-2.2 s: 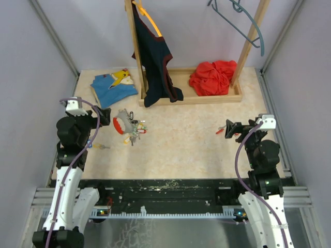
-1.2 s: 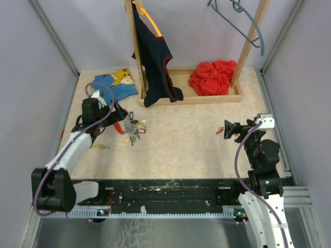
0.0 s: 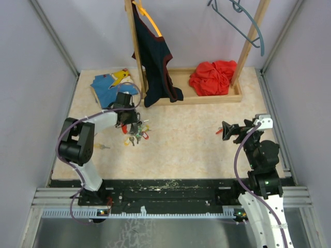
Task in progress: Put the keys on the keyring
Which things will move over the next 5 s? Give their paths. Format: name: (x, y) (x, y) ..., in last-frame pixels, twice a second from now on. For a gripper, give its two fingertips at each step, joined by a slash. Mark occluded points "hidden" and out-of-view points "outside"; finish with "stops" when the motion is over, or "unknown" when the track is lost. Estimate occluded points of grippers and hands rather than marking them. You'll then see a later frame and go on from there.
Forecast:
red-handled metal keyring with keys: (133, 128) (147, 135) (160, 143) (161, 143) (162, 143) (162, 143) (161, 134) (161, 131) (160, 132) (160, 130) (156, 124)
robot's left gripper: (133, 122)/(138, 121) (153, 134)/(158, 135) (159, 137)/(167, 141) (147, 140)/(154, 141) (148, 143)/(154, 143) (150, 142)/(156, 142) (141, 133)/(149, 132) (149, 127)/(154, 128) (155, 127)/(157, 128) (157, 125)/(157, 125) (152, 119)/(152, 119)
robot's right gripper: (224, 121)/(244, 119) (210, 123)/(227, 120) (190, 130)/(201, 127) (174, 139)/(181, 141) (167, 134)/(173, 136) (167, 135)/(168, 136) (167, 127)/(167, 127) (167, 122)/(167, 122) (167, 122)/(167, 122) (167, 121)/(167, 121) (171, 120)/(173, 116)

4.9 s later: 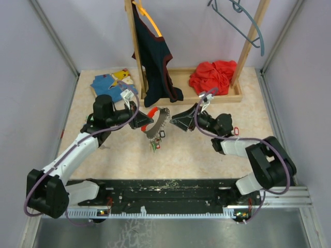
red-handled metal keyring with keys: (156, 125) (155, 120) (155, 120) (157, 121) (158, 122) (158, 123) (158, 123) (159, 123) (159, 124) (159, 134) (160, 142)
robot's left gripper: (153, 120)/(153, 120) (153, 114)/(153, 114) (154, 116)/(154, 116) (155, 117)/(155, 117) (156, 118)/(156, 118) (157, 119)/(157, 119) (157, 119)/(157, 119) (158, 119)/(158, 119) (157, 119)/(157, 119) (153, 134)/(155, 134) (143, 136)/(151, 135)
robot's right gripper: (170, 120)/(172, 116) (169, 127)/(173, 122) (166, 130)/(170, 125) (164, 128)/(166, 125) (164, 127)/(165, 125) (164, 127)/(165, 125) (163, 126)/(165, 125) (164, 125)/(164, 125) (166, 125)/(166, 125) (165, 130)/(165, 130) (165, 134)/(165, 134)

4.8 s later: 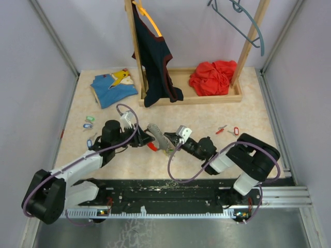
red-handled metal keyring with keys: (159, 141) (160, 144) (161, 147) (161, 148) (161, 148) (161, 149) (163, 149) (162, 150) (165, 150) (164, 151) (162, 152)
robot's left gripper: (149, 138)/(154, 138) (145, 135)/(152, 136) (153, 140)/(157, 145) (156, 141)/(159, 147) (158, 141)/(160, 145) (160, 140)/(160, 142) (160, 140)/(161, 142) (162, 142)/(162, 142) (166, 139)/(166, 139) (166, 141)/(166, 141) (163, 142)/(163, 142)
robot's right gripper: (164, 132)/(164, 132) (164, 136)/(164, 136) (162, 138)/(162, 138) (162, 140)/(162, 140) (162, 140)/(162, 140) (162, 140)/(162, 140) (163, 140)/(163, 140) (162, 140)/(163, 140) (166, 138)/(167, 137) (169, 144)/(171, 137) (168, 144)/(169, 138)

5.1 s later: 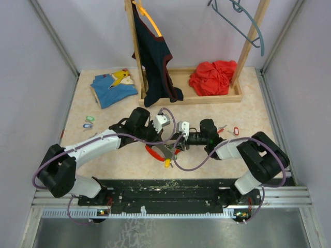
robot's left gripper: (163, 142)/(163, 142) (164, 143)/(164, 143) (164, 144)/(164, 144) (161, 143)/(163, 147) (158, 144)/(160, 147) (157, 143)/(160, 147) (160, 144)/(162, 148) (161, 144)/(163, 149) (160, 146)/(163, 150) (160, 143)/(162, 148) (160, 143)/(162, 148)

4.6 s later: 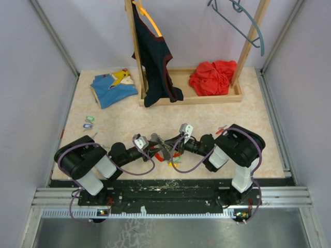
robot's left gripper: (159, 143)/(162, 148) (160, 143)/(162, 148) (161, 144)/(163, 147) (162, 146)/(162, 146) (161, 143)/(161, 143) (162, 140)/(162, 140) (162, 142)/(162, 142) (163, 144)/(163, 144) stops

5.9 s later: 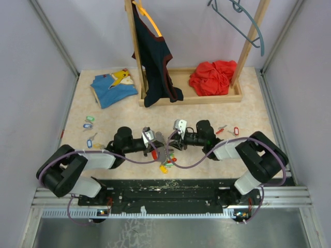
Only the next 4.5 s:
key with red tag: (221, 130) (221, 130) (221, 130) hidden hidden (219, 130) (209, 135) (193, 140) stops
robot's left gripper: (163, 145)/(163, 145) (164, 145)/(164, 145) (163, 143)/(163, 143) (162, 143)/(162, 143) (159, 140)/(159, 140) stops
robot's right gripper: (167, 143)/(168, 138) (166, 144)/(168, 139) (169, 138)/(173, 133) (185, 134)/(194, 130) (213, 125)/(223, 126) (217, 129)/(224, 131) (208, 131)/(209, 131) (192, 141)/(196, 139) (198, 137)/(202, 136) (196, 137)/(200, 137)

